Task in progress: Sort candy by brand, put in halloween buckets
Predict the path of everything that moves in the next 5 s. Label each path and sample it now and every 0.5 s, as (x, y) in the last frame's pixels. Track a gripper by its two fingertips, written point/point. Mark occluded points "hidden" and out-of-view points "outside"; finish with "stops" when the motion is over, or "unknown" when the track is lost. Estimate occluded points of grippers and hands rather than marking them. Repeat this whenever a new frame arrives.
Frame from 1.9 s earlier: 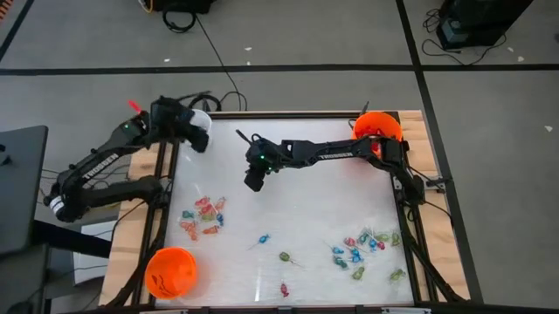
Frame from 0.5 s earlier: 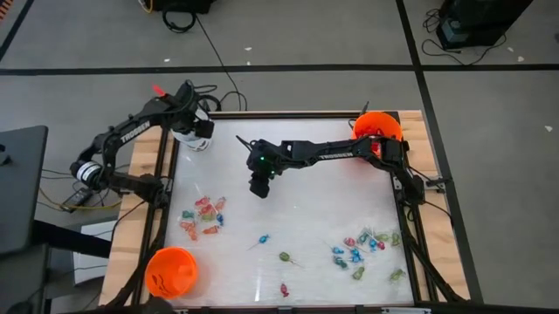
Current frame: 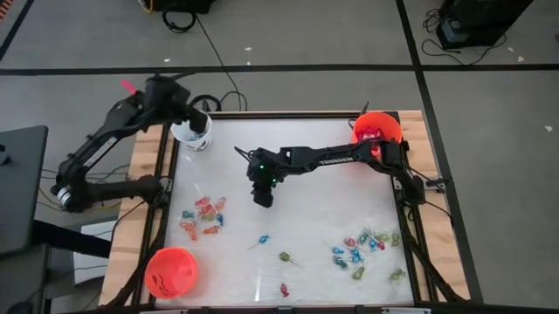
robot's left gripper: (192, 110)/(204, 115) (196, 137)/(203, 147) (201, 179)/(203, 191) (198, 192)/(199, 204) (198, 191)/(200, 203) (201, 190)/(203, 202) (214, 182)/(216, 193) (218, 178)/(218, 179) (210, 152)/(210, 152) (193, 131)/(194, 131) (198, 125)/(199, 125)
robot's right gripper: (252, 195)/(253, 188) (237, 215)/(239, 209) (230, 229)/(233, 222) (219, 221)/(223, 212) (222, 219)/(223, 216) (223, 217)/(223, 216) (218, 190)/(218, 190) (218, 188)/(218, 188) (224, 186)/(225, 184) (238, 193)/(240, 187) (250, 185)/(252, 179)

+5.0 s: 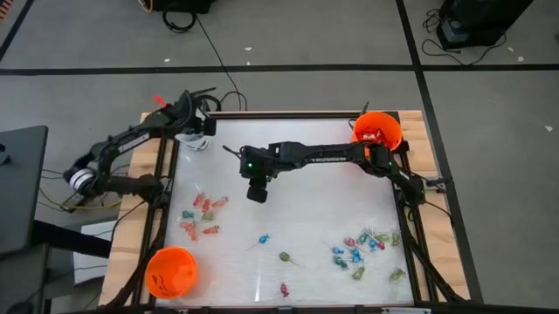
blue lollipop: (262, 240) (262, 240) (262, 240) (262, 240) hidden hidden hidden (261, 240) (254, 222) (245, 202) (241, 195)
robot's left gripper: (198, 125)/(199, 125) (201, 127)/(207, 128) (203, 114)/(211, 118) (208, 153)/(211, 159) (219, 183)/(220, 191) (222, 206)/(220, 214) (224, 210)/(220, 218) (227, 208)/(224, 217) (234, 209)/(232, 216) (241, 196)/(239, 209) (245, 190)/(245, 200)
robot's right gripper: (250, 185)/(252, 179) (256, 179)/(257, 174) (250, 189)/(252, 184) (247, 219)/(250, 213) (255, 235)/(258, 229) (257, 237)/(259, 231) (265, 245)/(265, 234) (267, 239)/(266, 235) (260, 224)/(260, 224) (250, 197)/(250, 197) (245, 193)/(245, 193)

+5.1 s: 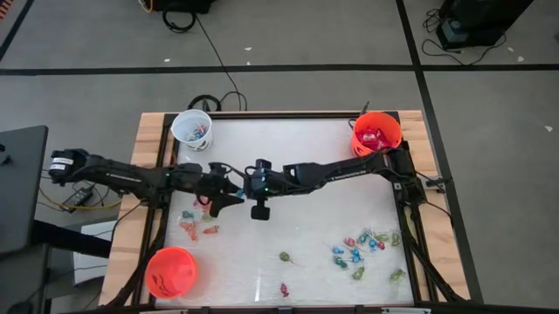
green lollipop: (286, 257) (286, 257) (286, 257) (286, 257) (286, 257) hidden hidden hidden hidden (280, 252) (263, 235)
robot's left gripper: (245, 193)/(245, 201) (246, 194)/(246, 195) (238, 150)/(239, 150) (201, 126)/(202, 126) (198, 131)/(204, 131) (201, 120)/(208, 123) (227, 156)/(229, 164) (241, 187)/(240, 196) (247, 207)/(245, 217) (251, 214)/(248, 224) (251, 216)/(245, 233)
robot's right gripper: (245, 192)/(245, 192) (244, 189)/(244, 189) (257, 192)/(261, 183) (260, 182)/(264, 173) (267, 180)/(270, 171) (268, 191)/(271, 182) (271, 234)/(274, 223) (288, 260)/(294, 249) (297, 269)/(301, 261) (295, 260)/(295, 259) (274, 246)/(275, 245)

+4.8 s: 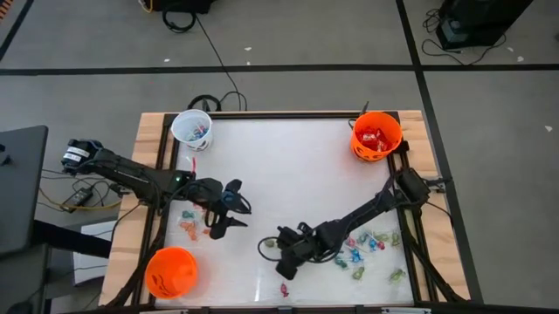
green lollipop: (271, 243) (252, 222) (249, 221) (247, 221) hidden hidden hidden hidden hidden hidden hidden
robot's left gripper: (251, 214)/(247, 226) (252, 214)/(246, 232) (253, 215)/(249, 228) (252, 219)/(249, 226) (246, 182)/(247, 188) (210, 118)/(214, 121) (197, 119)/(202, 121) (188, 115)/(193, 117) (186, 117)/(192, 119) (185, 121)/(191, 124) (188, 126)/(195, 128)
robot's right gripper: (282, 252)/(283, 252) (263, 234)/(263, 233) (258, 232)/(258, 232) (256, 231)/(256, 231) (274, 228)/(280, 222) (301, 217)/(309, 211) (294, 202)/(300, 195) (296, 181)/(302, 174) (313, 176)/(319, 169) (322, 183)/(328, 179) (319, 183)/(324, 179)

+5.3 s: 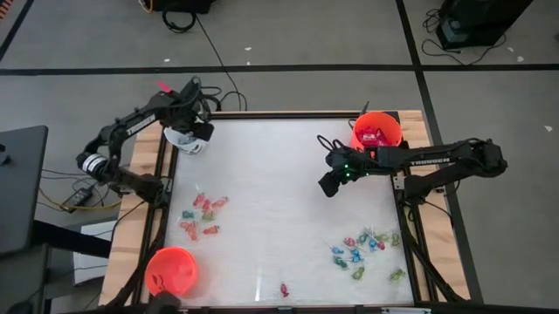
blue lollipop: (372, 242) (372, 242) (372, 242) (372, 242) (372, 242) (370, 242) (362, 239) (338, 226) (299, 193) (272, 184) (264, 181)
robot's left gripper: (189, 131)/(199, 135) (197, 117)/(207, 121) (242, 111)/(247, 119) (261, 149)/(263, 160) (259, 193)/(257, 205) (264, 208)/(261, 219) (266, 207)/(264, 218) (270, 202)/(268, 214) (274, 186)/(272, 199) (274, 178)/(273, 190) (273, 182)/(273, 188)
robot's right gripper: (319, 183)/(324, 178) (319, 188)/(323, 183) (318, 197)/(321, 190) (329, 213)/(334, 209) (356, 232)/(363, 229) (368, 233)/(375, 230) (368, 229)/(371, 228) (329, 209)/(329, 209) (297, 172)/(297, 172) (268, 175)/(268, 175) (259, 171)/(259, 170)

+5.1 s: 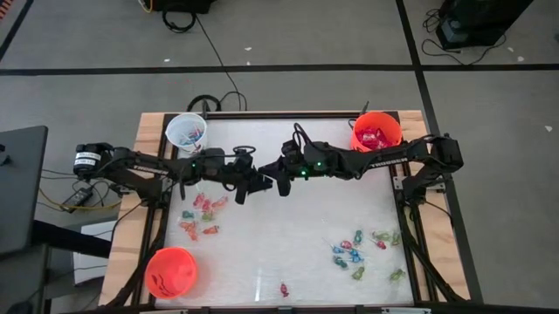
robot's left gripper: (273, 182)/(273, 186) (270, 170)/(270, 173) (234, 128)/(237, 130) (194, 125)/(198, 125) (190, 131)/(195, 131) (190, 128)/(200, 129) (216, 105)/(225, 109) (238, 138)/(242, 148) (247, 185)/(247, 196) (251, 216)/(249, 227) (255, 221)/(253, 232)
robot's right gripper: (259, 171)/(259, 170) (263, 161)/(266, 157) (284, 150)/(291, 144) (291, 136)/(297, 131) (295, 128)/(300, 123) (295, 132)/(301, 127) (292, 152)/(297, 147) (295, 190)/(301, 184) (321, 236)/(329, 230) (332, 248)/(339, 242) (327, 249)/(331, 245)

